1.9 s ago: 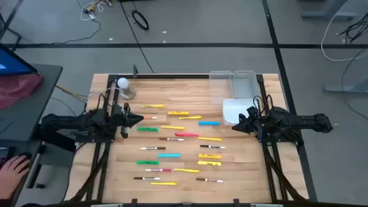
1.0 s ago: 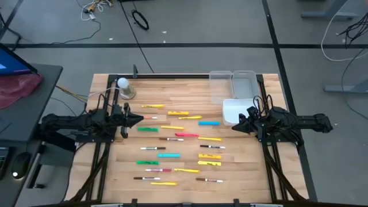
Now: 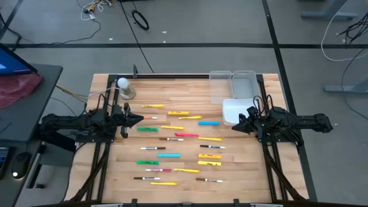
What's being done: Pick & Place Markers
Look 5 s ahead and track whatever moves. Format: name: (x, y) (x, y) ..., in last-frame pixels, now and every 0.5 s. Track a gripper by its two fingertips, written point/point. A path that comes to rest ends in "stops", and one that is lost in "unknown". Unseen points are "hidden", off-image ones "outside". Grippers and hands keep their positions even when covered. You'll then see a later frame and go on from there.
blue highlighter: (209, 123) (209, 123) (209, 123) (209, 123) (209, 123) (209, 123) (209, 123) (209, 123) (209, 121) (230, 116) (242, 113)
robot's left gripper: (144, 118)/(144, 118) (144, 118)/(144, 118) (144, 118)/(144, 119) (144, 118)/(144, 118) (144, 118)/(144, 118) (144, 118)/(144, 118) (144, 116)/(144, 117) (143, 114)/(143, 114) (140, 106)/(140, 107) (137, 100)/(137, 101) (143, 99)/(143, 100)
robot's right gripper: (232, 129)/(232, 129) (232, 129)/(232, 129) (232, 128)/(232, 128) (236, 109)/(236, 109) (223, 111)/(223, 111) (206, 127)/(207, 121) (209, 126)/(209, 119) (205, 125)/(205, 121) (205, 124)/(205, 122) (229, 116)/(230, 114) (238, 114)/(238, 112)

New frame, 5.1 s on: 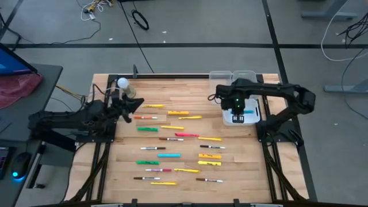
blue highlighter: (242, 112) (235, 109) stops
slim yellow highlighter: (153, 106) (153, 106) (153, 106) (153, 106) (153, 106) (153, 106) (153, 106) (152, 106) (152, 107) (159, 102) (183, 81)
robot's left gripper: (145, 99)/(145, 100) (157, 97)/(158, 98) (160, 94)/(161, 94) (164, 99)/(164, 99) (154, 101)/(155, 102) (153, 106)/(154, 110) (149, 109)/(149, 112) (150, 102)/(150, 106) (148, 110)/(148, 112) (155, 102)/(156, 103) (181, 82)/(181, 83)
robot's right gripper: (237, 114)/(237, 113) (230, 111)/(230, 109) (234, 114)/(235, 109) (228, 109)/(230, 104) (216, 103)/(218, 100) (216, 108)/(216, 105) (213, 104)/(215, 101) (210, 93)/(212, 91) (210, 93)/(212, 91) (211, 89)/(213, 86) (202, 93)/(204, 90)

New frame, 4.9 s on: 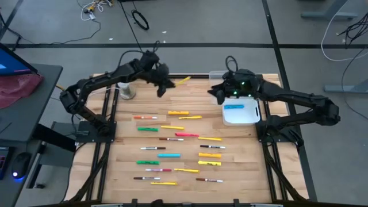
slim yellow highlighter: (181, 82) (191, 75) (197, 69) (200, 68) (209, 67) (230, 75) (238, 83) (239, 87) (237, 88) stops
robot's left gripper: (176, 85)/(176, 86) (192, 76)/(192, 77) (193, 74)/(193, 74) (194, 75)/(194, 76) (194, 74)/(194, 77) (191, 78)/(192, 83) (192, 83)/(193, 87) (193, 85)/(194, 89) (193, 84)/(194, 88) (190, 87)/(191, 91) (164, 115)/(165, 118)
robot's right gripper: (207, 92)/(210, 89) (202, 75)/(203, 70) (199, 75)/(201, 69) (192, 72)/(193, 67) (199, 67)/(200, 66) (231, 74)/(232, 73) (240, 83)/(241, 83) (236, 88)/(238, 88) (237, 82)/(242, 82) (226, 81)/(230, 79) (217, 96)/(220, 92)

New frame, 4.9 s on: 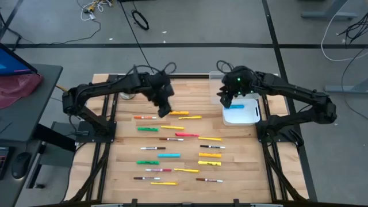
white marker with brown cap: (153, 148) (153, 148) (153, 148) (153, 148) (153, 148) (153, 149) (153, 148) (161, 135) (174, 115) (184, 97) (182, 90)
robot's left gripper: (169, 110)/(171, 113) (154, 131)/(155, 135) (145, 147)/(147, 151) (143, 150)/(144, 154) (145, 148)/(146, 156) (144, 143)/(146, 151) (146, 148)/(146, 150) (149, 156)/(149, 157) (170, 130)/(170, 131) (180, 106)/(180, 106) (179, 95)/(179, 96)
robot's right gripper: (217, 95)/(220, 90) (219, 104)/(221, 100) (209, 110)/(211, 106) (204, 118)/(205, 115) (204, 118)/(205, 115) (203, 118)/(205, 115) (203, 118)/(205, 115) (203, 118)/(205, 115) (200, 119)/(203, 116) (186, 106)/(187, 101) (187, 92)/(188, 88)

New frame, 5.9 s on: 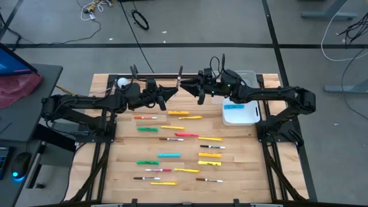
white marker with brown cap: (179, 78) (180, 81) (181, 85) (182, 87) (183, 88) (204, 74) (214, 84) (215, 89) (212, 89) stops
robot's left gripper: (177, 88)/(178, 89) (178, 92)/(178, 93) (178, 94)/(178, 95) (179, 96)/(179, 97) (179, 97)/(179, 98) (175, 94)/(178, 98) (172, 87)/(176, 91) (171, 84)/(175, 87) (174, 89)/(176, 93) (175, 96)/(176, 100) (165, 109)/(167, 113)
robot's right gripper: (180, 85)/(180, 83) (178, 89)/(179, 86) (182, 95)/(182, 91) (181, 91)/(181, 85) (181, 87)/(181, 85) (205, 70)/(205, 70) (217, 79)/(218, 79) (214, 85)/(216, 85) (213, 79)/(216, 80) (218, 73)/(221, 73) (215, 97)/(216, 95)

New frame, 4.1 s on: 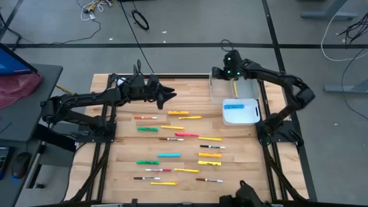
green highlighter: (148, 129) (148, 129) (148, 129) (148, 129) (147, 130) (152, 129) (165, 114) (182, 89) (182, 90) (190, 87) (217, 101)
robot's left gripper: (175, 91)/(177, 95) (174, 97)/(176, 101) (159, 116)/(160, 121) (145, 128)/(145, 133) (145, 128)/(145, 134) (147, 132)/(147, 134) (175, 107)/(176, 109) (182, 90)/(183, 92) (183, 90)/(184, 93) (182, 91)/(184, 96) (180, 90)/(183, 96)
robot's right gripper: (214, 76)/(217, 76) (218, 78)/(221, 77) (215, 101)/(217, 99) (210, 106)/(212, 103) (209, 109)/(211, 105) (212, 104)/(214, 101) (208, 104)/(209, 100) (190, 90)/(190, 83) (182, 88)/(182, 83) (192, 83)/(192, 82) (227, 109)/(228, 108)

